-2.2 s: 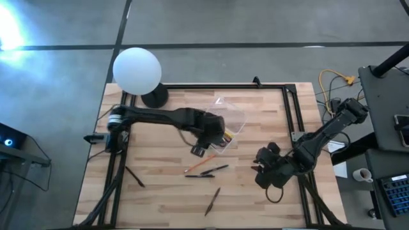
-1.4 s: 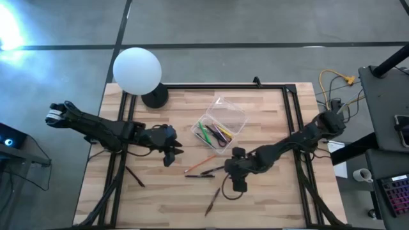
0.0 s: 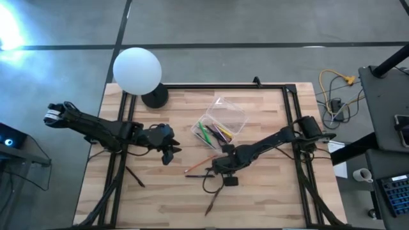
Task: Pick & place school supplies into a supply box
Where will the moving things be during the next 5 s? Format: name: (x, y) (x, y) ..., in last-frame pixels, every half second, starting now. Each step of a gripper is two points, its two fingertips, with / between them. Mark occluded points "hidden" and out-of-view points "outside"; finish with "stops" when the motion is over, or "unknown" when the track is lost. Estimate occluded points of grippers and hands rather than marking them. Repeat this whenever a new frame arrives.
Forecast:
black and silver pen: (219, 166) (215, 143) (214, 135) (215, 135) (215, 135) (215, 135) (215, 135) (215, 135) hidden hidden (215, 135)
black pen: (135, 176) (135, 176) (135, 176) hidden hidden hidden hidden hidden hidden (212, 140) (212, 140)
robot's left gripper: (180, 144)/(181, 149) (179, 145)/(181, 149) (176, 155)/(177, 160) (143, 183)/(140, 189) (142, 177)/(140, 183) (141, 177)/(139, 181) (158, 176)/(158, 177) (200, 139)/(200, 139) (220, 136)/(220, 136) (216, 135)/(213, 141) (201, 146)/(200, 153)
robot's right gripper: (224, 168)/(224, 167) (221, 137)/(222, 136) (218, 141)/(221, 136) (224, 150)/(226, 143) (224, 148)/(227, 141) (224, 148)/(227, 141) (227, 149)/(229, 141) (244, 133)/(249, 126) (254, 145)/(259, 139) (257, 149)/(262, 142) (241, 163)/(243, 156)

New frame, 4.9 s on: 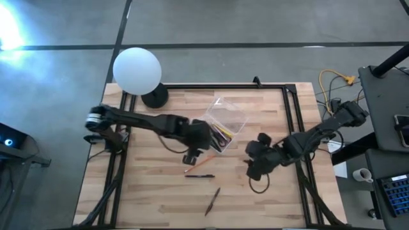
dark brown pen: (213, 201) (213, 201) (213, 201) (213, 201) (213, 175) (214, 148) (214, 133) stops
orange pencil: (200, 164) (200, 164) (200, 164) (200, 164) (200, 164) (200, 164) (200, 164) (200, 164) (200, 164) (199, 162) (204, 152)
robot's left gripper: (205, 144)/(204, 151) (185, 161)/(184, 167) (178, 170)/(177, 175) (177, 172)/(176, 177) (177, 172)/(177, 177) (178, 171)/(177, 176) (180, 170)/(179, 175) (197, 161)/(198, 166) (200, 162)/(200, 165) (197, 161)/(197, 161) (205, 137)/(205, 137)
robot's right gripper: (244, 161)/(247, 153) (230, 181)/(227, 173) (219, 199)/(214, 192) (217, 195)/(215, 191) (224, 186)/(224, 186) (219, 138)/(220, 137) (220, 145)/(223, 140) (240, 148)/(247, 142) (240, 149)/(247, 144) (241, 148)/(248, 142) (242, 144)/(250, 139)

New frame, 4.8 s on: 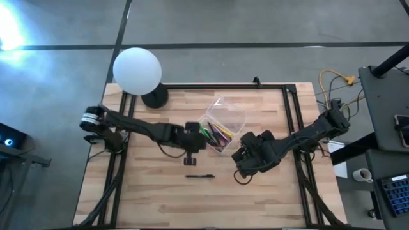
orange pencil: (207, 147) (201, 161) (198, 166) (198, 166) (198, 165) (199, 159) stops
robot's left gripper: (202, 146)/(202, 146) (202, 134)/(202, 134) (187, 165)/(187, 165) (194, 160)/(192, 164) (192, 157)/(192, 160) (194, 157)/(194, 157) (193, 159)/(193, 160) stops
robot's right gripper: (242, 145)/(249, 139) (244, 148)/(251, 143) (233, 160)/(240, 154) (220, 170)/(227, 165) (219, 168)/(227, 165) (218, 164)/(226, 163) (221, 164)/(222, 164) (219, 165)/(219, 165) stops

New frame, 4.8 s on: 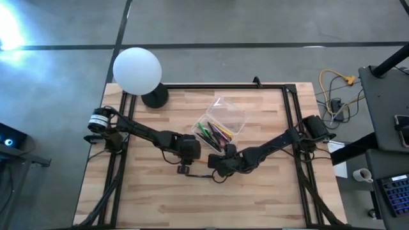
orange pencil: (199, 161) (199, 161) (199, 161) (199, 162) (199, 162) (199, 162) (199, 162) (199, 162) (198, 161) (199, 158) (204, 148)
robot's left gripper: (194, 158)/(194, 161) (194, 157)/(194, 161) (192, 157)/(191, 161) (187, 157)/(186, 160) (187, 157)/(186, 161) (187, 157)/(186, 161) (187, 157)/(186, 160) (187, 157)/(186, 160) (188, 157)/(187, 160) (188, 158)/(188, 158) (198, 145)/(198, 145)
robot's right gripper: (215, 162)/(215, 163) (215, 165)/(216, 165) (216, 165)/(217, 165) (215, 162)/(216, 162) (216, 160)/(216, 160) (213, 162)/(214, 162) (215, 163)/(216, 163) (215, 164)/(215, 164) (215, 164)/(216, 164) (215, 163)/(216, 163) (242, 141)/(242, 141)

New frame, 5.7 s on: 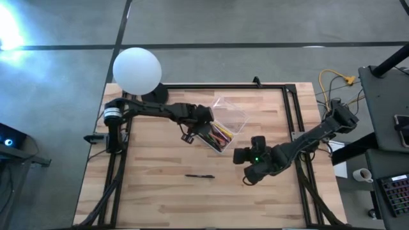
black pen: (200, 176) (200, 176) (200, 176) (200, 176) (203, 173) hidden (210, 141) stops
robot's left gripper: (200, 128)/(199, 128) (200, 125)/(198, 130) (186, 162)/(185, 168) (170, 173)/(169, 178) (167, 170)/(166, 176) (167, 163)/(167, 169) (168, 162)/(168, 167) (181, 160)/(182, 164) (195, 149)/(198, 152) (203, 141)/(206, 144) (201, 138)/(204, 141)
robot's right gripper: (241, 149)/(241, 149) (240, 152)/(241, 152) (224, 174)/(224, 171) (207, 183)/(206, 175) (208, 174)/(208, 173) (215, 135)/(215, 135) (223, 131)/(226, 127) (256, 105)/(261, 104) (246, 100)/(249, 101) (230, 105)/(232, 106) (225, 113)/(228, 113)

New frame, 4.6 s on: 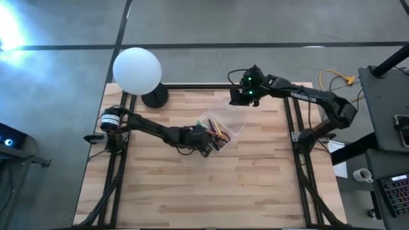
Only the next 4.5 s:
clear plastic supply box: (220, 123) (220, 124) (218, 124) (215, 126) (211, 131) stops
robot's left gripper: (202, 139)/(205, 142) (201, 139)/(204, 142) (200, 140)/(203, 143) (199, 139)/(202, 142) (195, 137)/(198, 141) (195, 137)/(198, 139) (186, 147)/(189, 149) (173, 134)/(174, 136) (168, 126)/(169, 130) (164, 128)/(164, 132)
robot's right gripper: (229, 104)/(232, 105) (233, 100)/(236, 100) (237, 114)/(240, 115) (227, 116)/(230, 116) (215, 139)/(218, 139) (212, 138)/(215, 138) (213, 126)/(216, 125) (233, 104)/(234, 103) (252, 117)/(251, 113) (258, 136)/(257, 132)

